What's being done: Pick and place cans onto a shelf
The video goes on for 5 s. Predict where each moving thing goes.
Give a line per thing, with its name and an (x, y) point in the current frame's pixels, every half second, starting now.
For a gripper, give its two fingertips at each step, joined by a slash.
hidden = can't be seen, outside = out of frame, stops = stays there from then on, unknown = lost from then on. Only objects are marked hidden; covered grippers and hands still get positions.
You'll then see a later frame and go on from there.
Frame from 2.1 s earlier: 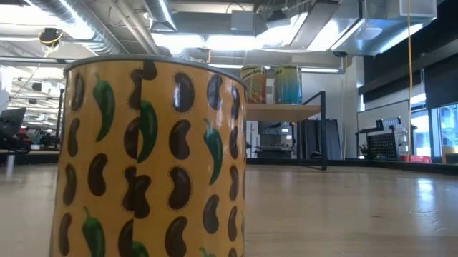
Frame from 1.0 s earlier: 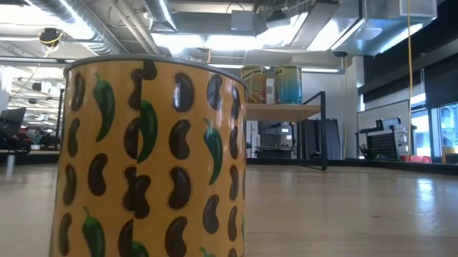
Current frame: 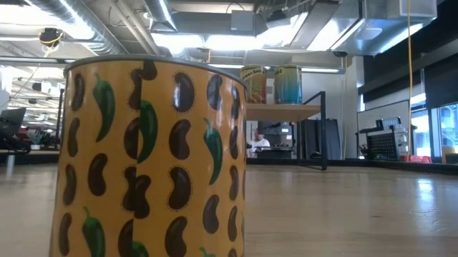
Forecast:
blue-green patterned can: hidden hidden (9, 1) (155, 14) hidden hidden hidden hidden hidden hidden hidden
robot's left gripper: outside outside outside outside (183, 14)/(183, 14) (189, 64)/(189, 64) (183, 79)/(183, 79) (183, 82)/(184, 81) (186, 61)/(186, 61) (176, 74)/(176, 74) (172, 77)/(172, 77)

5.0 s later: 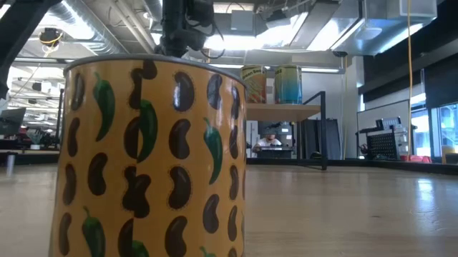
robot's left gripper: (172, 77)/(172, 77) (177, 77)/(177, 77) (189, 79)/(189, 79) (180, 83)/(180, 83) (188, 92)/(188, 92) (203, 92)/(203, 92) (188, 86)/(188, 86) (166, 61)/(166, 61) (126, 79)/(128, 80) (114, 110)/(117, 111) (110, 119)/(113, 120)

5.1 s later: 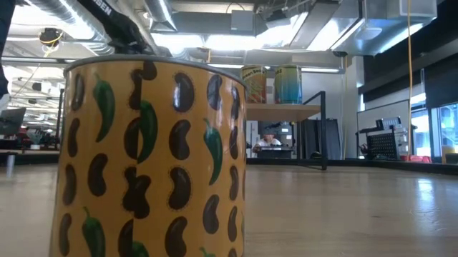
green can with pale picture: hidden hidden hidden hidden hidden (154, 68) (176, 46) (198, 42) (215, 73) hidden hidden
robot's left gripper: (111, 120)/(114, 121) (114, 130)/(117, 131) (110, 136)/(113, 137) (112, 137)/(112, 137) (117, 107)/(118, 107) (144, 57)/(144, 57) (173, 24)/(173, 24) (194, 21)/(194, 21) (210, 59)/(210, 59) (212, 71)/(212, 71) (214, 72)/(214, 72)

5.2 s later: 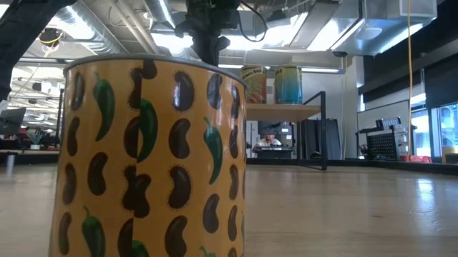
robot's left gripper: (215, 72)/(214, 72) (215, 70)/(213, 70) (221, 57)/(220, 58) (215, 34)/(214, 33) (219, 68)/(219, 68) (218, 69)/(218, 69) outside outside outside outside outside
robot's right gripper: outside outside outside outside outside outside outside outside outside (236, 52)/(231, 56) (217, 115)/(214, 115)

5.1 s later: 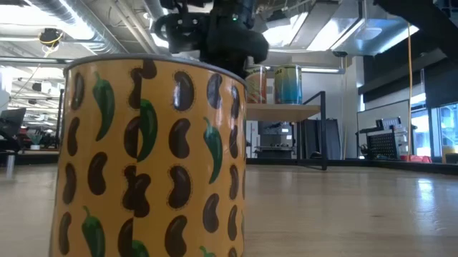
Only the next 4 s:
robot's right gripper: (215, 117)/(213, 117) (211, 116)/(212, 118) (210, 125)/(212, 126) (210, 132)/(212, 133) (208, 131)/(210, 132) (213, 129)/(214, 130) (226, 130)/(226, 131) (233, 141)/(232, 142) (227, 153)/(227, 153)

